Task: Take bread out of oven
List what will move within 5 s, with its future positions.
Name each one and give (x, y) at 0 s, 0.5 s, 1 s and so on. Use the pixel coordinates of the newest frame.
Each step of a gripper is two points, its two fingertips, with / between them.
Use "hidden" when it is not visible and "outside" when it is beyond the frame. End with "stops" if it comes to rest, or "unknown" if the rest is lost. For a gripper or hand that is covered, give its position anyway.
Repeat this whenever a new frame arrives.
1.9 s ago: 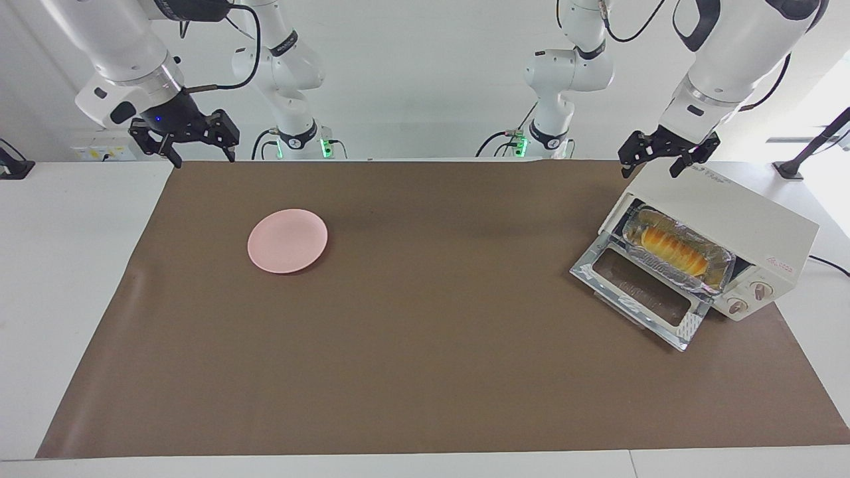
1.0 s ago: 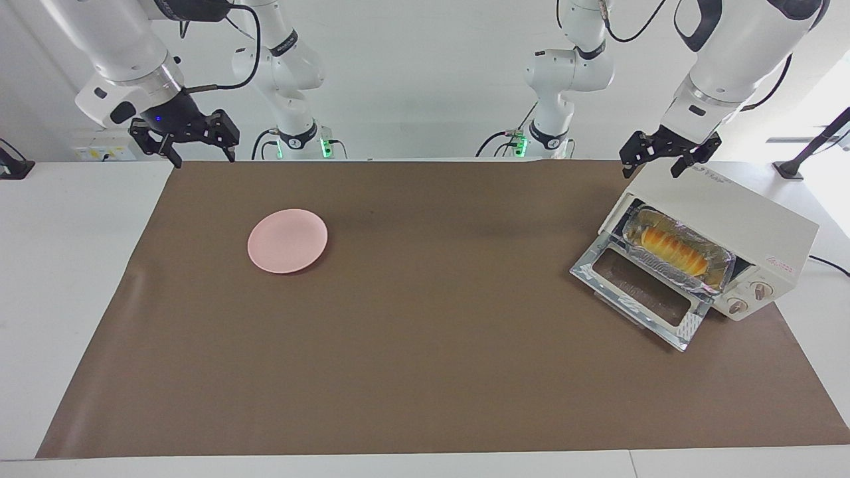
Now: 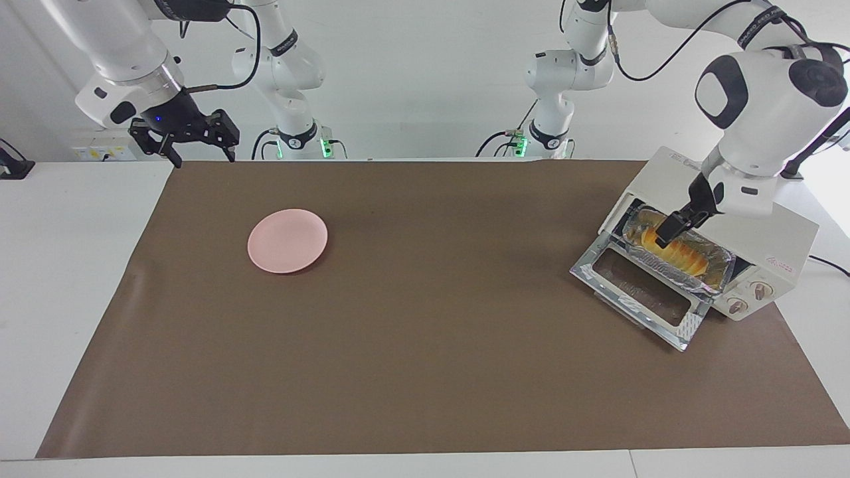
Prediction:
foil tray: (677, 250) (677, 250) (677, 250) (677, 250) (677, 250) (671, 256) (652, 260) (610, 265) (513, 268) (483, 273) (457, 271)
yellow bread loaf: (673, 251) (673, 251) (673, 251) (673, 251) (673, 252) (668, 258) (649, 264) (609, 269) (511, 272) (481, 277) (456, 275)
robot's left gripper: (663, 242)/(695, 224) (668, 275)/(695, 253) (662, 287)/(682, 261) (658, 292)/(675, 265) (658, 292)/(669, 273) (665, 283)/(665, 283) (644, 289)/(644, 289) (537, 284)/(538, 284) (483, 281)/(483, 281) (443, 291)/(443, 291) (425, 283)/(426, 283)

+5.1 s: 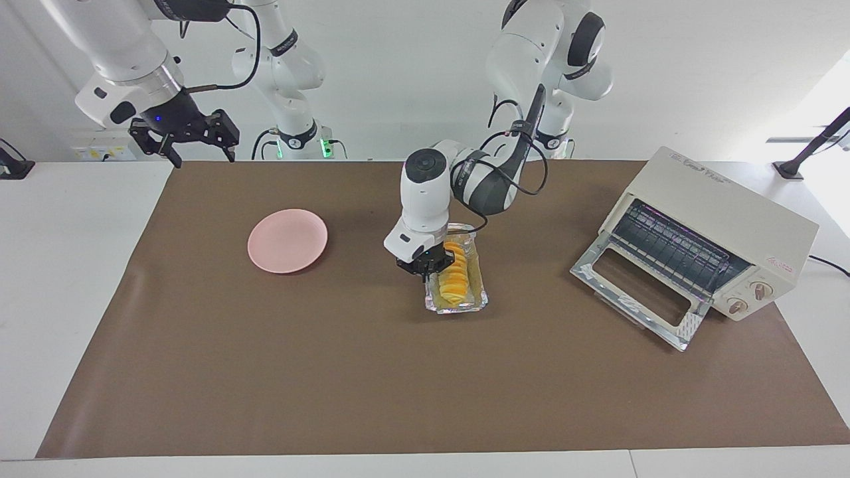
foil tray: (453, 268) (453, 276) (453, 276) (453, 276) (453, 276) (453, 276) (451, 276) (420, 283) (317, 316) (278, 336) (275, 340)
yellow bread loaf: (453, 272) (452, 281) (452, 281) (452, 281) (452, 281) (452, 281) (447, 281) (419, 287) (322, 319) (285, 337) (280, 342)
robot's left gripper: (425, 282)/(426, 282) (425, 284)/(436, 283) (480, 291)/(517, 277) (634, 221)/(672, 208) (640, 175)/(678, 166) (638, 172)/(678, 166) (628, 170)/(669, 166) stops
robot's right gripper: (180, 163)/(230, 158) (180, 163)/(230, 158) (189, 167)/(239, 161) (294, 224)/(339, 214) (405, 286)/(443, 278) (414, 304)/(446, 297) (431, 302)/(432, 302) (403, 305)/(403, 305) (288, 341)/(289, 341) (244, 369)/(246, 369) (244, 350)/(273, 346)

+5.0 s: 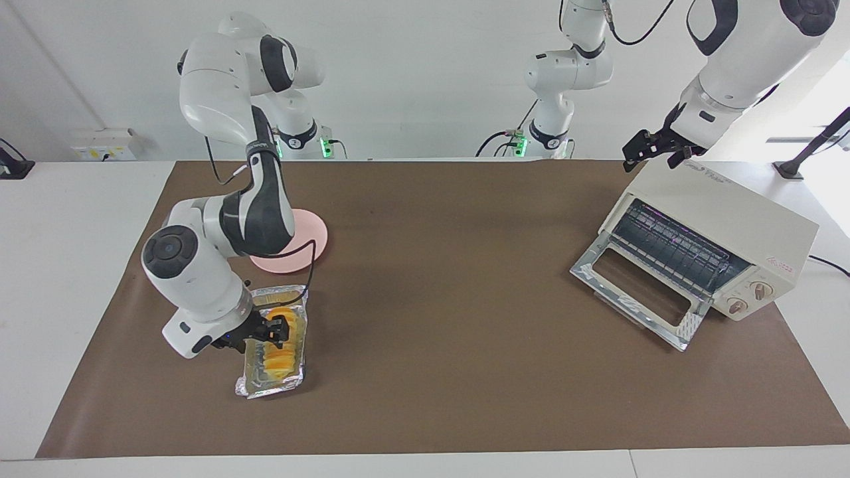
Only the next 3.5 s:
yellow bread loaf: (280, 343) (280, 343) (280, 341) (284, 305) (288, 270) (292, 236) stops
robot's right gripper: (244, 349)/(276, 346) (265, 357)/(296, 353) (272, 342)/(279, 341) (269, 260)/(273, 260) (287, 243)/(291, 243) (284, 241)/(297, 240) (240, 196)/(285, 192) (204, 172)/(254, 167)

